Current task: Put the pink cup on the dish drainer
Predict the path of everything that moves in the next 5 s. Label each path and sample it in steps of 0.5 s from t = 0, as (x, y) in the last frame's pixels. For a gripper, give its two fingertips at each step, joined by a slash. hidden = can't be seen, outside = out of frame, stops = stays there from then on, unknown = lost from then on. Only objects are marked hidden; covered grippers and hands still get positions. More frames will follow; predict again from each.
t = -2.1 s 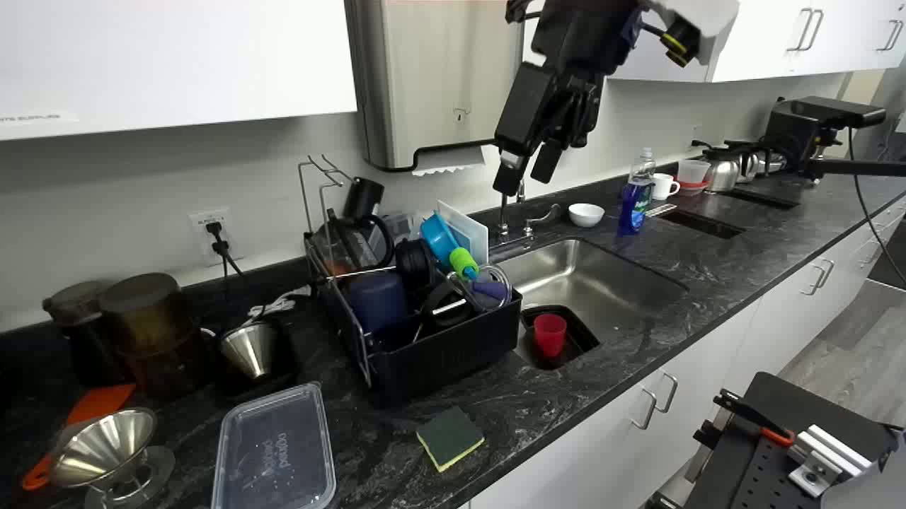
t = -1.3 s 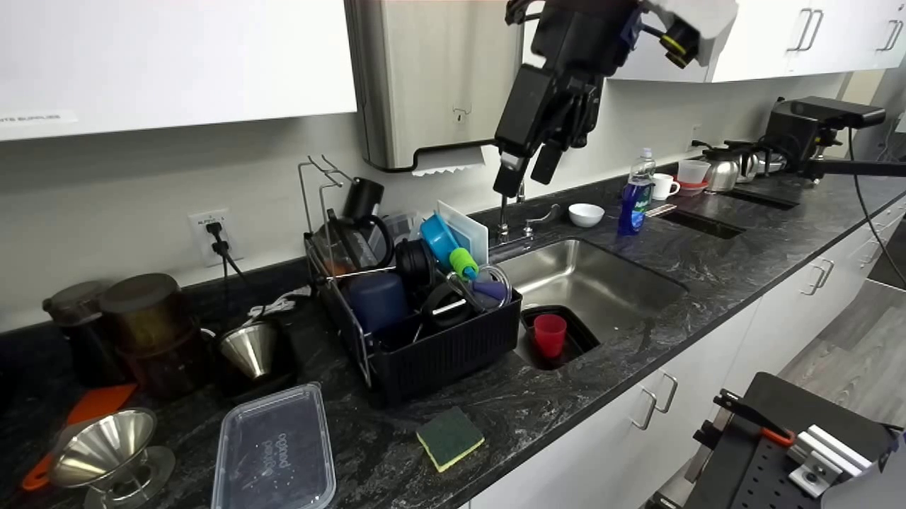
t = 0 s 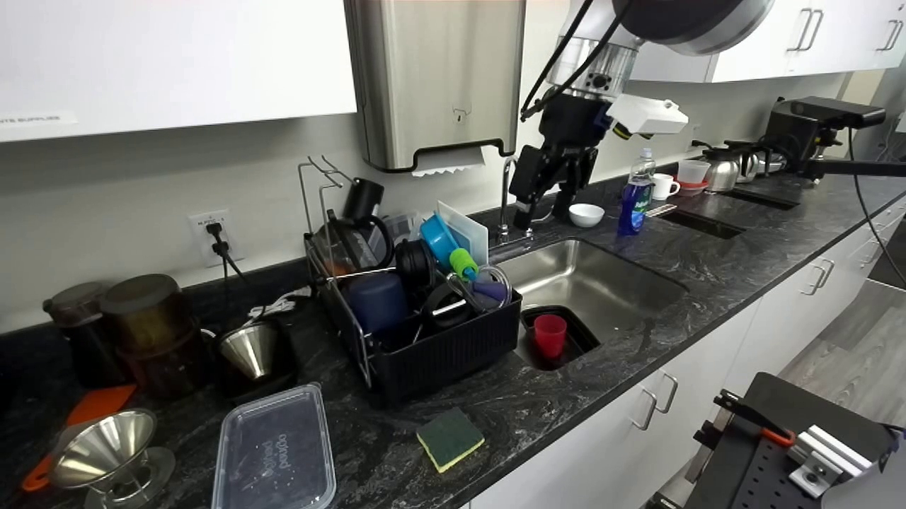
gripper: (555, 215)/(522, 225) (576, 211)/(543, 221) (601, 230)/(569, 242) (608, 253)/(576, 267) (608, 254)/(575, 268) (599, 298)/(568, 312) (581, 306)/(552, 320) (583, 311)/(554, 325) (582, 314)/(554, 328) (581, 307)/(553, 319) (583, 306)/(555, 319)

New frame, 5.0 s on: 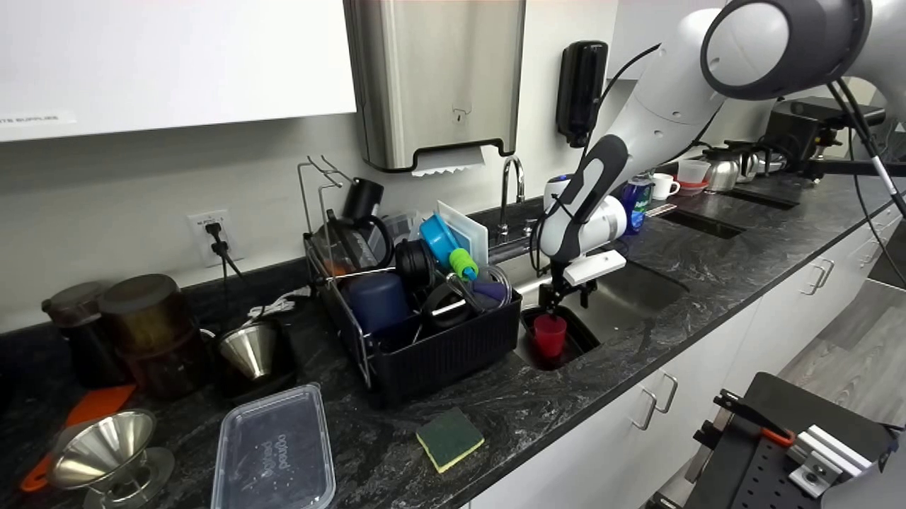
pink cup: (549, 335) (549, 335) (549, 335) (549, 335) (549, 335) (549, 335) (551, 334) (548, 323) (557, 316) (570, 305) (578, 283)
gripper: (583, 306)/(555, 319) (582, 307)/(554, 320) (583, 322)/(556, 335) (581, 319)/(553, 332) (580, 321)/(554, 335) (573, 329)/(560, 336) (563, 331)/(562, 331) (559, 321)/(558, 321) (568, 312)/(567, 313) (584, 305)/(582, 305) (590, 279)/(589, 280)

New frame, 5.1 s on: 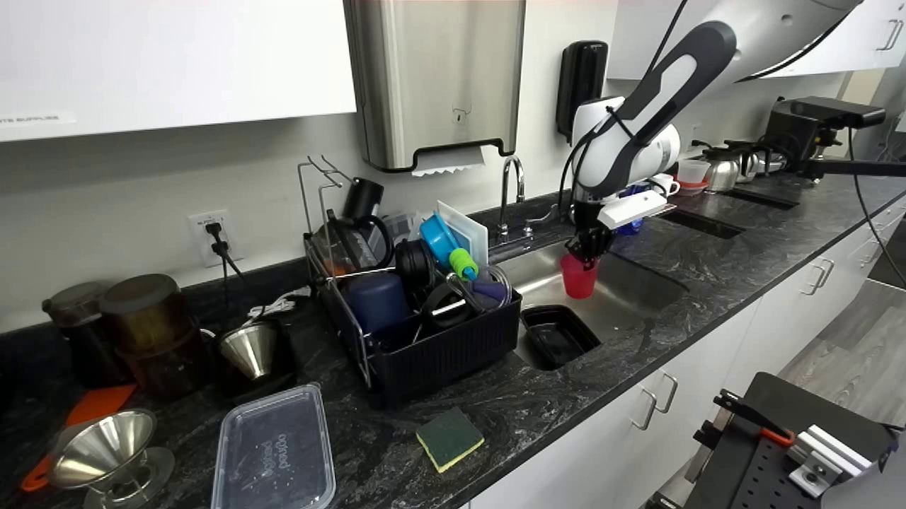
pink cup: (579, 276) (577, 253) (575, 238) (575, 238) (570, 232) (554, 210) (545, 183) (537, 169) (530, 181) (510, 191) (481, 194)
gripper: (590, 272)/(589, 273) (589, 251)/(587, 251) (587, 235)/(586, 235) (587, 235)/(586, 235) (587, 235)/(585, 235) (562, 203)/(561, 204) (549, 173)/(548, 174) (549, 170)/(547, 170) (542, 184)/(540, 184) (516, 190)/(515, 190) (492, 199)/(491, 199)

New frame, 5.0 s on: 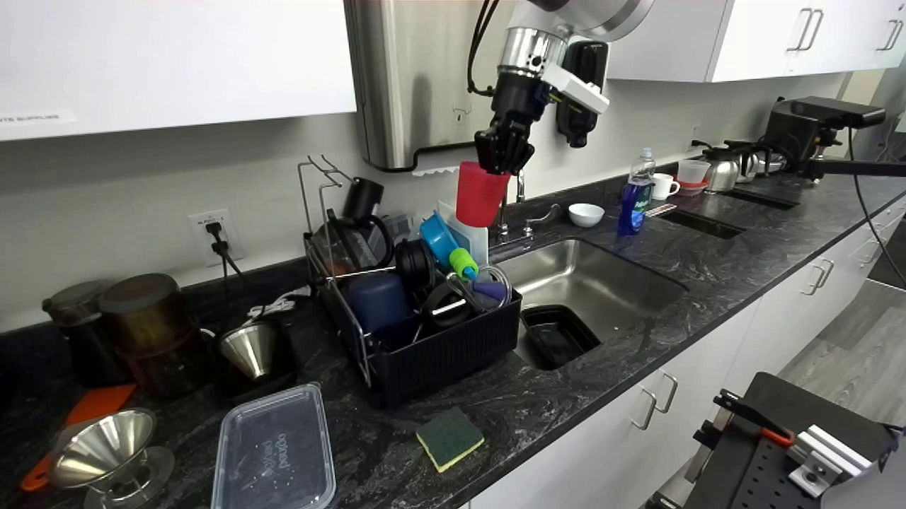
pink cup: (481, 194) (455, 201) (445, 218) (438, 231) (432, 239) (430, 236) (420, 227) (420, 226) (431, 242) (445, 252) (449, 255)
gripper: (492, 199)/(491, 199) (467, 207)/(465, 206) (457, 223)/(456, 223) (448, 236)/(447, 236) (443, 241)/(441, 241) (442, 241)/(441, 241) (431, 228)/(429, 228) (432, 227)/(430, 228) (441, 241)/(439, 242) (455, 251)/(453, 252) (458, 252)/(457, 253)

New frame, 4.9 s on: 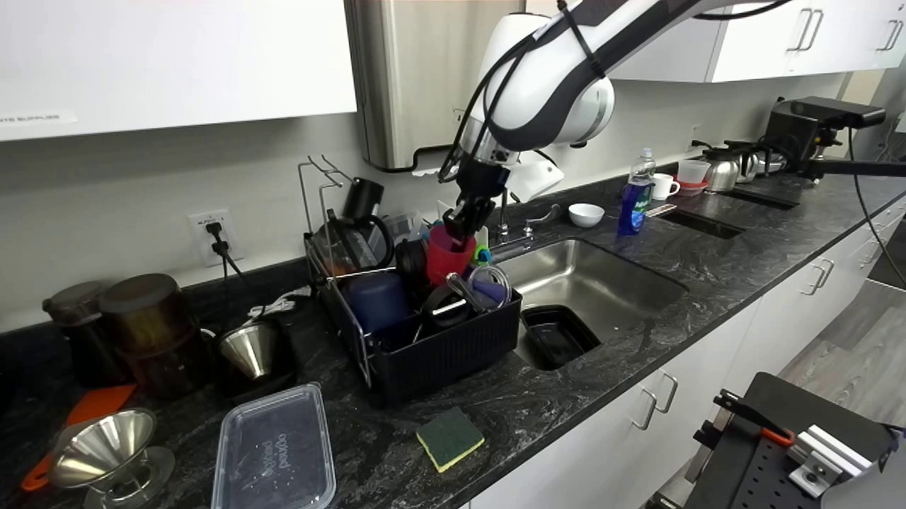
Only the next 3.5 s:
pink cup: (449, 255) (449, 258) (447, 262) (439, 267) (423, 279) stops
gripper: (458, 252)/(456, 253) (461, 254)/(459, 255) (466, 250)/(456, 259) (471, 235)/(450, 254) (471, 203)/(448, 222) (501, 156)/(478, 172) (545, 148)/(520, 162) (577, 163)/(549, 177)

